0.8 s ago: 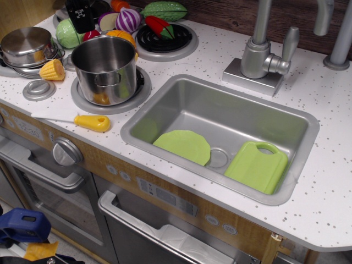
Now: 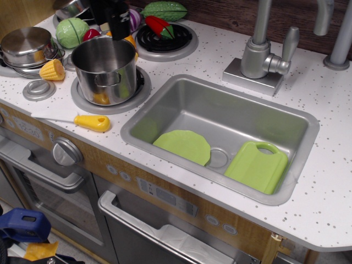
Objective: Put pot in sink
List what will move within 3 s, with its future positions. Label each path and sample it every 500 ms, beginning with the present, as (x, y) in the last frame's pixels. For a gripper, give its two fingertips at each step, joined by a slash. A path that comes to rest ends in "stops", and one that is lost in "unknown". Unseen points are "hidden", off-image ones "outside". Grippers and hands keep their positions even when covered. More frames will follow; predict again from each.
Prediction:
stainless steel pot: (105, 70) (105, 70) (105, 70) (105, 70) (107, 65) (122, 66) (148, 67)
black robot gripper: (101, 24)/(121, 39) (113, 40)/(138, 51) (119, 56)/(144, 67) (115, 67)/(138, 77) (121, 72)/(132, 79) (139, 74)/(145, 80) (168, 74)/(174, 79)

